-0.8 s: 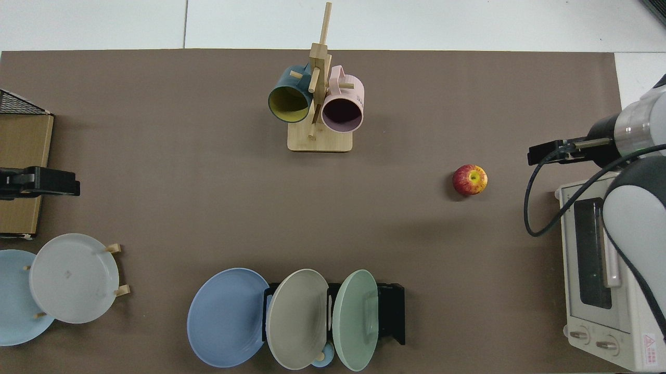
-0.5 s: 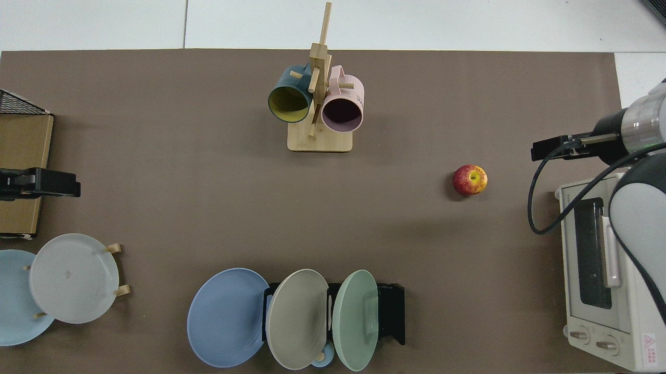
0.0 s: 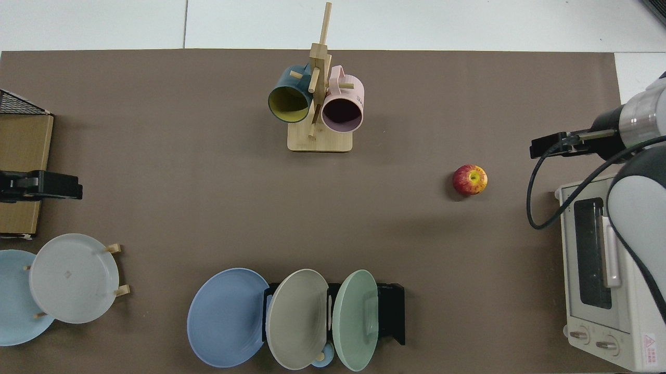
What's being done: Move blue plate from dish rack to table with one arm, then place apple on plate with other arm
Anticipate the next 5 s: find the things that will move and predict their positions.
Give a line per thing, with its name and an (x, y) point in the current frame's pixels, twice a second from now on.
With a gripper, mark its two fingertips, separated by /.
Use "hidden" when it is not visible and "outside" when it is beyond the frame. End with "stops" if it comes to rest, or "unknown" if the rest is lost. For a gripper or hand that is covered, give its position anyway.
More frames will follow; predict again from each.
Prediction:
blue plate: (228, 318) (228, 318) (228, 318) (228, 318) (228, 318) (228, 317) (229, 311) (226, 298) (211, 275) (194, 231) (231, 202)
red apple: (469, 180) (469, 180) (469, 180) (469, 180) (469, 180) (469, 180) (470, 180) (472, 179) (494, 169) (520, 162) (529, 163)
robot's left gripper: (77, 193)/(15, 196) (92, 204)/(27, 205) (191, 266)/(136, 268) (201, 294)/(151, 300) (220, 299)/(179, 306) (214, 301)/(186, 305) (194, 301)/(188, 302) (182, 298)/(179, 299) (167, 282)/(164, 282) (141, 201)/(138, 201) (205, 178)/(202, 178)
robot's right gripper: (587, 149)/(537, 153) (559, 137)/(512, 139) (516, 138)/(474, 140) (500, 154)/(461, 156) (489, 164)/(453, 165) (484, 173)/(450, 174) (479, 179)/(452, 181) (490, 165)/(462, 166) (518, 156)/(485, 158) (539, 159)/(503, 160) (540, 161)/(505, 162)

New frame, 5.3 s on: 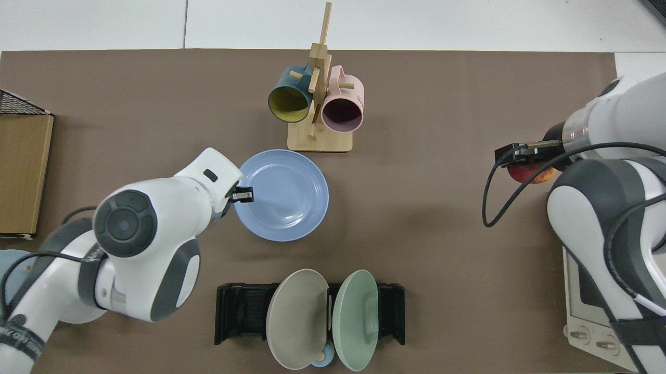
blue plate: (281, 195) (312, 223) (321, 236) stops
red apple: (532, 164) (532, 164) (531, 165) (529, 167) (479, 177) (397, 198) hidden hidden hidden (313, 224) (313, 224)
robot's left gripper: (247, 198)/(245, 198) (276, 216)/(274, 216) (285, 228)/(283, 228) (292, 226)/(269, 225) (256, 185)/(217, 189) (166, 172)/(115, 177) (89, 172)/(29, 182) (81, 174)/(20, 184) (82, 175)/(21, 185) (92, 175)/(32, 184) (96, 177)/(37, 186)
robot's right gripper: (540, 161)/(504, 163) (540, 162)/(504, 163) (539, 162)/(504, 163) (537, 164)/(502, 166) (499, 174)/(464, 173) (401, 195)/(369, 191) (337, 226)/(308, 222) (329, 229)/(301, 223) (341, 225)/(304, 220) (371, 201)/(327, 197) (476, 150)/(431, 150)

